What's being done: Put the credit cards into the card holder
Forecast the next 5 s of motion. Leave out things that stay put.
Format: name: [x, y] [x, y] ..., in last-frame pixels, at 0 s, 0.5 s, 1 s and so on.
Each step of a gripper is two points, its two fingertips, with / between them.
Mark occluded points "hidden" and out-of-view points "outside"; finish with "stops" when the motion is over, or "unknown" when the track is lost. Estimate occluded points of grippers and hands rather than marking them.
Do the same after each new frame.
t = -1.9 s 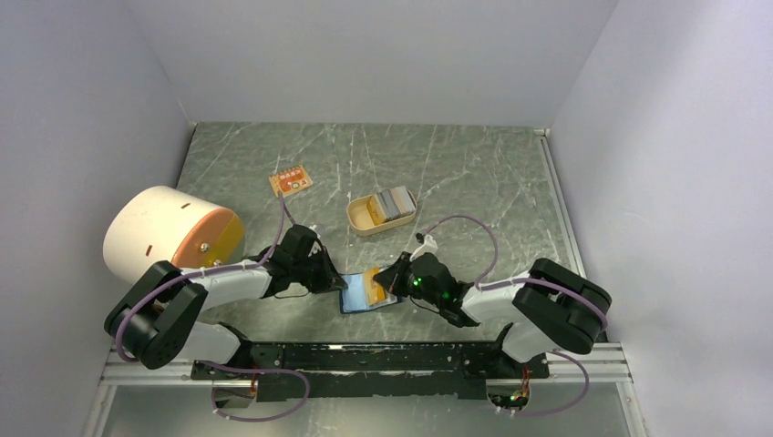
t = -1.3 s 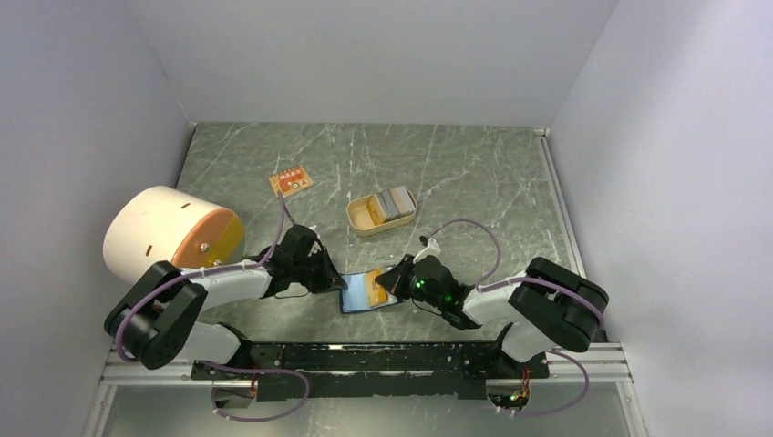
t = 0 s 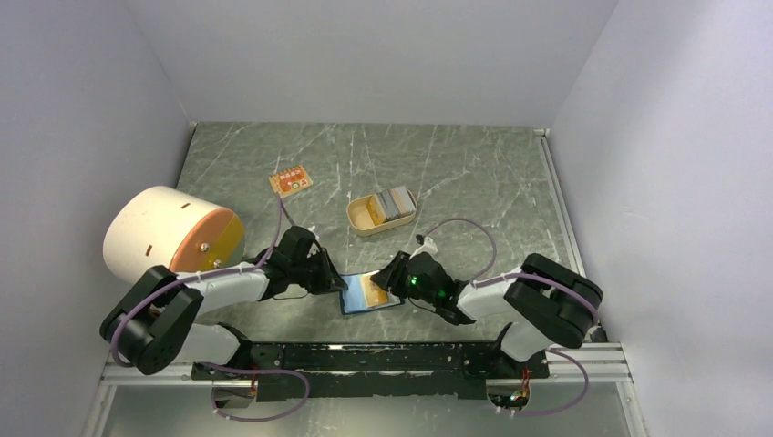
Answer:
robot's left gripper: [345, 287]/[347, 286] [348, 287]/[349, 287] [350, 287]/[350, 287] [351, 288]/[353, 286] [352, 289]/[355, 288] [354, 288]/[355, 288] stops
robot's right gripper: [372, 277]/[380, 279] [368, 280]/[377, 282] [366, 281]/[377, 284] [361, 284]/[370, 286] stops

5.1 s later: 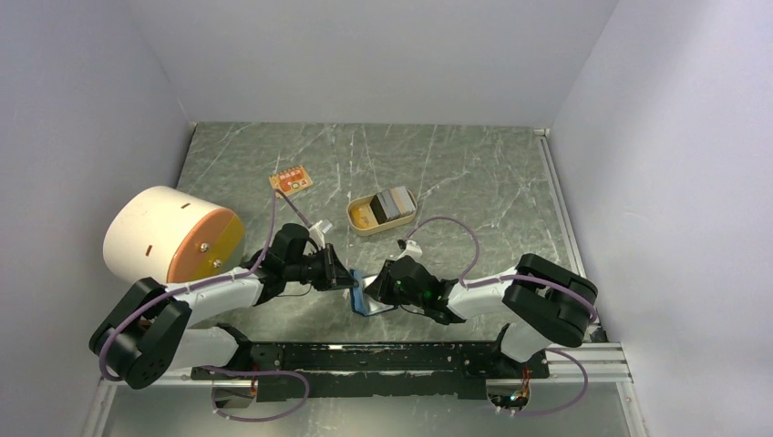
gold credit card: hidden hidden hidden [367, 291] [368, 291] [368, 291] [369, 290] [371, 288] hidden hidden [389, 291]
robot's left gripper: [357, 284]/[358, 284] [359, 283]/[359, 283] [360, 283]/[360, 283] [355, 285]/[356, 285] [356, 283]/[356, 283] [357, 282]/[359, 281] [362, 283]/[365, 282] [365, 281]/[365, 281] [369, 279]/[370, 279] [377, 282]/[378, 282] [380, 282]/[381, 282]
robot's right gripper: [366, 290]/[369, 290] [365, 290]/[368, 290] [364, 288]/[370, 289] [372, 271]/[384, 272] [378, 281]/[383, 281] [381, 285]/[385, 285] [378, 285]/[383, 285] [386, 283]/[396, 283] [387, 283]/[393, 283] [385, 282]/[391, 282] [400, 276]/[410, 277]

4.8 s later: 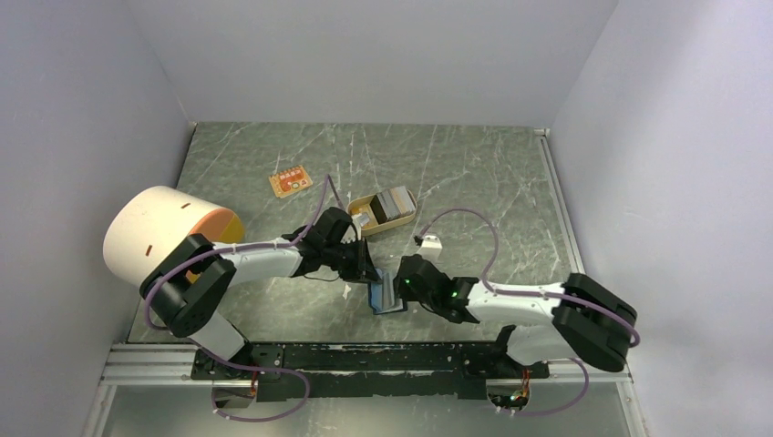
blue card holder: [386, 292] [390, 293] [387, 299] [382, 300] [376, 303] stops
gold credit card: [389, 291] [390, 292] [392, 299] [388, 301] [381, 304] stops
robot's left gripper: [380, 282]/[381, 282] [377, 282]/[381, 281] [372, 290]/[373, 290] [370, 288]/[370, 288] [361, 294]/[362, 294] stops
robot's right gripper: [393, 282]/[401, 283] [401, 259]/[416, 260] [391, 213]/[413, 212] [376, 205]/[401, 200] [379, 207]/[405, 200] [379, 205]/[403, 197] [380, 205]/[401, 198] [383, 202]/[401, 196] [389, 200]/[403, 195] [378, 202]/[401, 195] [380, 206]/[403, 197]

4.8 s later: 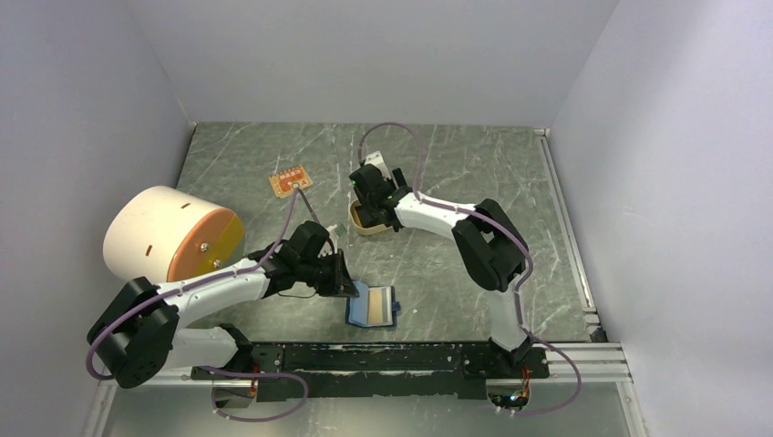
gold credit card: [376, 305] [376, 305] [376, 304] [376, 304] [379, 301] [386, 293] stops
black credit card: [373, 214] [373, 214] [373, 214] [374, 213] [378, 214] [387, 241] [387, 276] [385, 284] [383, 287] stops
robot's right gripper: [379, 207]/[404, 197] [383, 204]/[400, 198] [385, 202]/[397, 197] [386, 198]/[390, 197] [379, 199]/[379, 199] [393, 236]/[393, 236] [387, 267]/[387, 267] [387, 275]/[387, 275] [387, 279]/[387, 279] stops

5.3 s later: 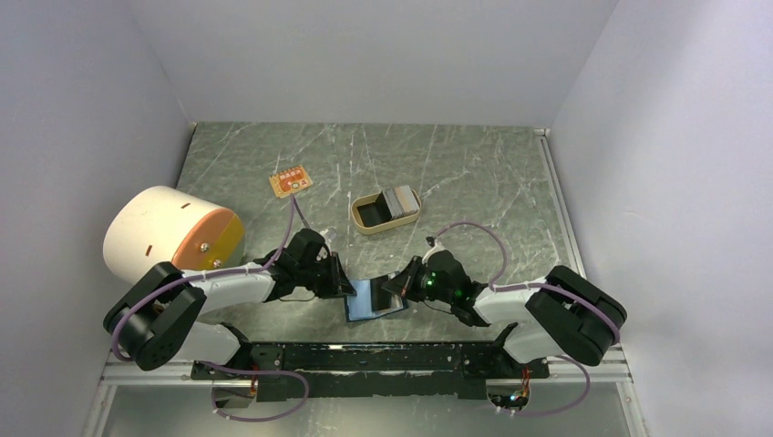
robot's right gripper: [383, 286]/[383, 286] [380, 289]/[382, 290] [372, 287]/[382, 290] [368, 289]/[381, 293] [372, 290]/[384, 292] [383, 291]/[392, 293] [388, 294]/[388, 294] [387, 291]/[387, 291] [382, 290]/[382, 290] [381, 295]/[381, 295] [377, 295]/[378, 296]

